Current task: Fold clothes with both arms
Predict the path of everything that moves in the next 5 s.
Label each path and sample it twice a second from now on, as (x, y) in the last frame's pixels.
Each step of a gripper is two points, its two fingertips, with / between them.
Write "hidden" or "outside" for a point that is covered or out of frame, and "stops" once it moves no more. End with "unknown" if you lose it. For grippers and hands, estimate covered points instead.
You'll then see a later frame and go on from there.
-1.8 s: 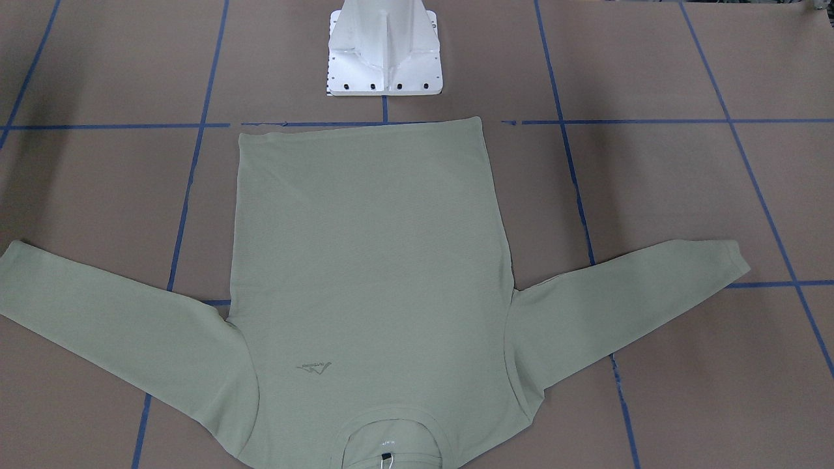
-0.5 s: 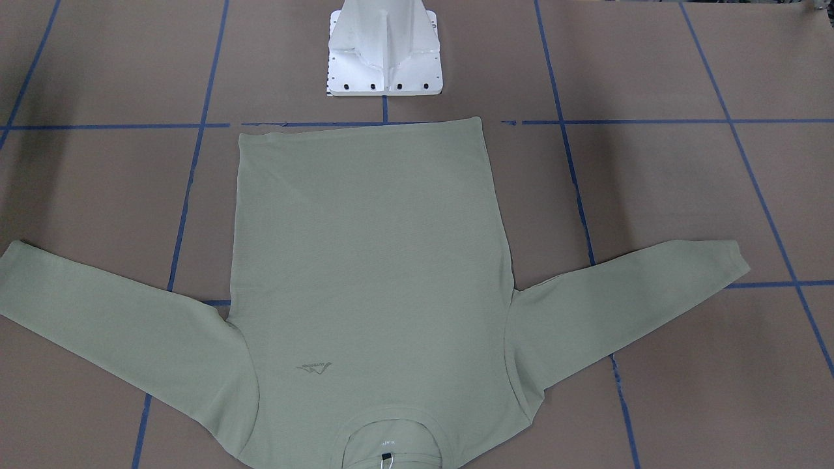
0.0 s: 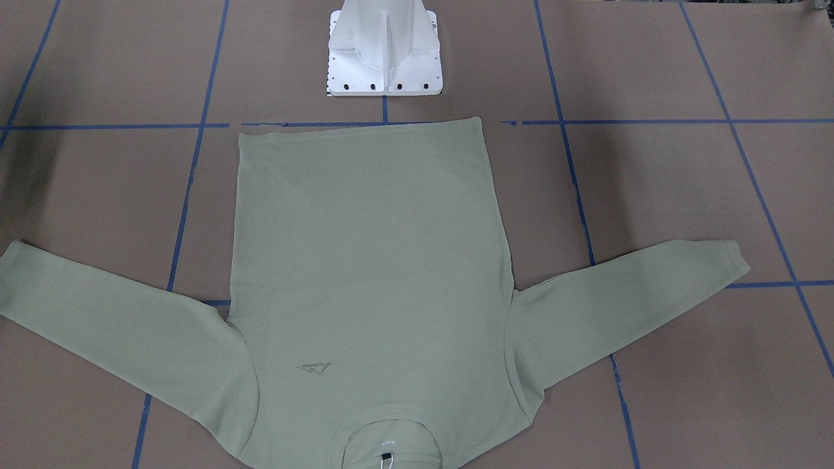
green long-sleeve shirt: (369, 306) (369, 306) (369, 306) (369, 306) (369, 306) (369, 306) (369, 306) (374, 307) (379, 307) (387, 306) (396, 304)
robot's right gripper: outside outside (20, 278)/outside (19, 265)/outside (19, 265)/outside (11, 269)/outside (3, 274)/(1, 274) (7, 271)/(5, 272) (92, 277)/(90, 278) (289, 293)/(287, 293) (437, 290)/(435, 290)

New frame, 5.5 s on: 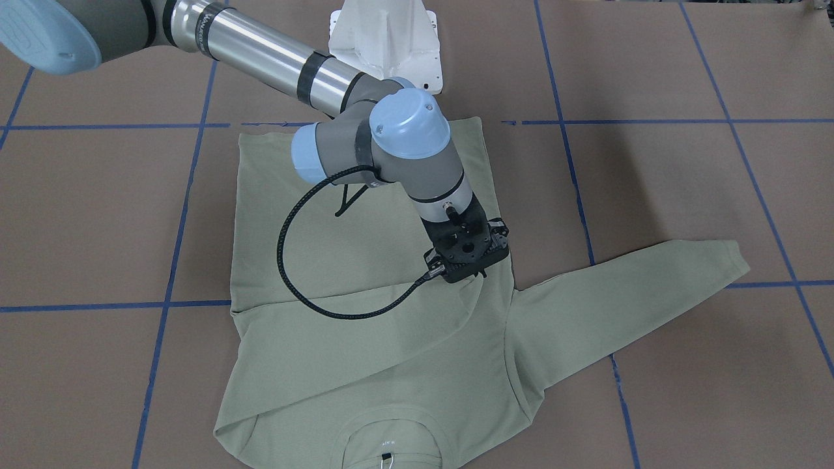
robot's left gripper: outside outside outside (828, 244)/(783, 237) (787, 240)/(752, 246) (752, 243)/(720, 253) (748, 244)/(717, 255) (743, 247)/(717, 256) (731, 253)/(723, 256) (725, 254)/(725, 254) (695, 258)/(694, 258)
robot's right gripper: (480, 275)/(479, 276) (517, 252)/(503, 260) (528, 244)/(484, 265) (433, 264)/(378, 276) (265, 269)/(204, 281) (194, 264)/(131, 279) (187, 262)/(123, 277) (186, 257)/(122, 273) (184, 256)/(120, 271) (183, 256)/(120, 271) (170, 251)/(107, 265)

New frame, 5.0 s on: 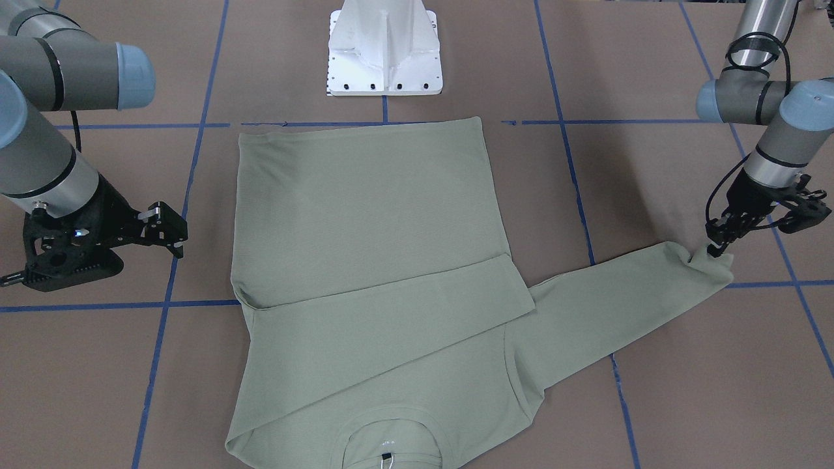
green long-sleeve shirt: (405, 302) (396, 302) (387, 301) (383, 300) stops
robot's left gripper: (691, 259)/(691, 259) (616, 278)/(616, 278) (470, 288)/(470, 288) (308, 253)/(307, 253) (282, 261)/(281, 261) (247, 233)/(241, 236) (305, 233)/(265, 247) (395, 186)/(350, 194) (468, 132)/(420, 132) (498, 115)/(451, 114) (499, 114)/(452, 112)
robot's right gripper: (168, 250)/(105, 265) (121, 238)/(58, 250) (58, 215)/outside (39, 210)/outside (39, 209)/outside (41, 209)/outside (48, 209)/outside (122, 199)/(70, 209) (208, 157)/(163, 161) (257, 134)/(216, 136) (265, 139)/(227, 140)

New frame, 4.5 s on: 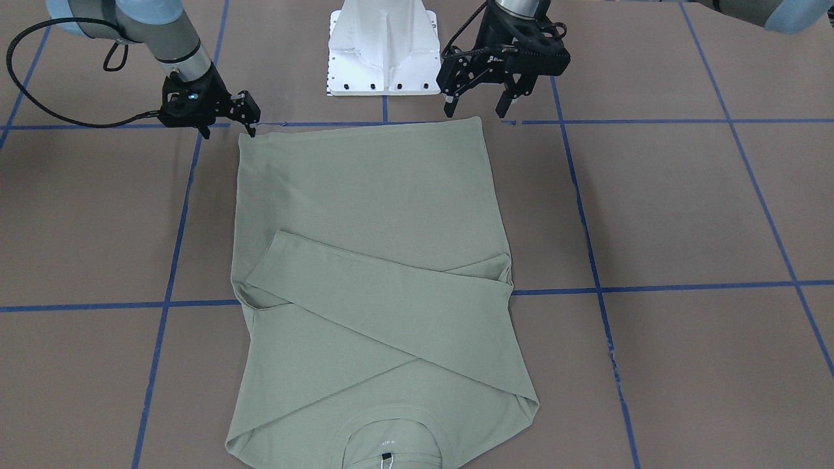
robot's left gripper: (498, 115)/(451, 114) (499, 114)/(452, 112) (499, 114)/(452, 113) (499, 116)/(452, 115) (496, 120)/(455, 123) (488, 104)/(451, 111) (494, 117)/(459, 126) (489, 124)/(466, 131) (487, 126)/(468, 131) (482, 127)/(468, 131) (477, 129)/(473, 130)
robot's right gripper: (257, 134)/(216, 136) (265, 139)/(227, 140) (261, 140)/(233, 141) (249, 141)/(248, 142) (253, 135)/(252, 135) (253, 129)/(251, 129) (252, 128)/(251, 128) (250, 129)/(249, 129) stops

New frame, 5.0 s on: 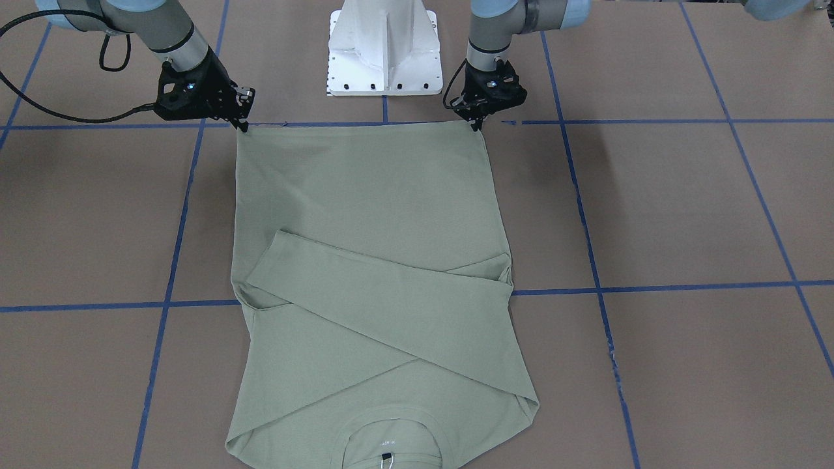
green long-sleeve shirt: (377, 298) (377, 295) (372, 267) (364, 223) (365, 220) (370, 247) (373, 270) (371, 274) (369, 279) (368, 283) (369, 286)
robot's left gripper: (476, 129)/(473, 130) (473, 119)/(472, 119) (477, 77)/(476, 77) (469, 30)/(468, 30) (474, 43)/(474, 43) (496, 100)/(495, 100) (507, 161)/(506, 161) (514, 225)/(513, 226) (522, 256)/(521, 257) (527, 265)/(526, 265) (531, 278)/(530, 279)
robot's right gripper: (245, 130)/(243, 130) (243, 128)/(242, 128) (228, 93)/(226, 93) (218, 42)/(217, 42) (215, 74)/(213, 75) (215, 146)/(214, 146) (229, 227)/(227, 226) (235, 289)/(233, 289) (231, 311)/(229, 311) (223, 326)/(221, 325) (222, 339)/(220, 338)

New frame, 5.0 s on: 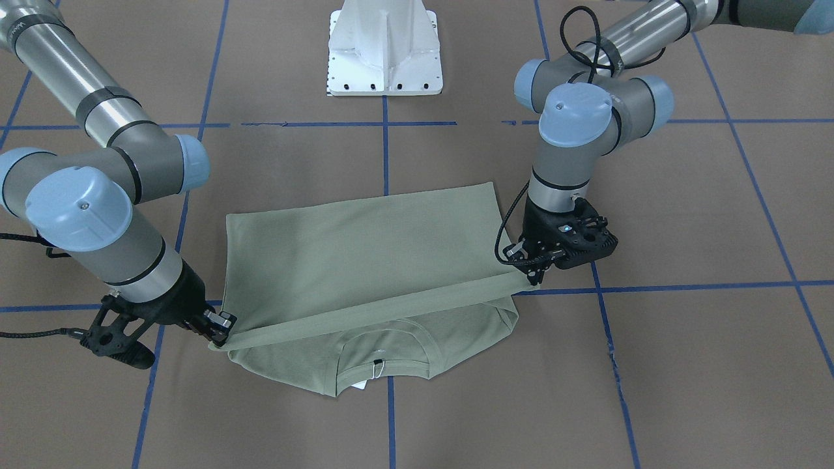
robot's left gripper: (532, 280)/(531, 280) (539, 295)/(538, 296) (534, 297)/(533, 297) (532, 299)/(531, 300) (532, 301)/(531, 302) (534, 304)/(527, 307) (552, 294)/(509, 309) (549, 287)/(504, 301) stops
robot's right gripper: (223, 340)/(221, 339) (222, 345)/(220, 345) (219, 349)/(218, 348) (222, 352)/(220, 351) (225, 357)/(223, 356) (234, 358)/(222, 354) (250, 351)/(206, 339) (253, 287)/(211, 283) (250, 247)/(210, 243) (254, 239)/(214, 235) (260, 232)/(221, 228)

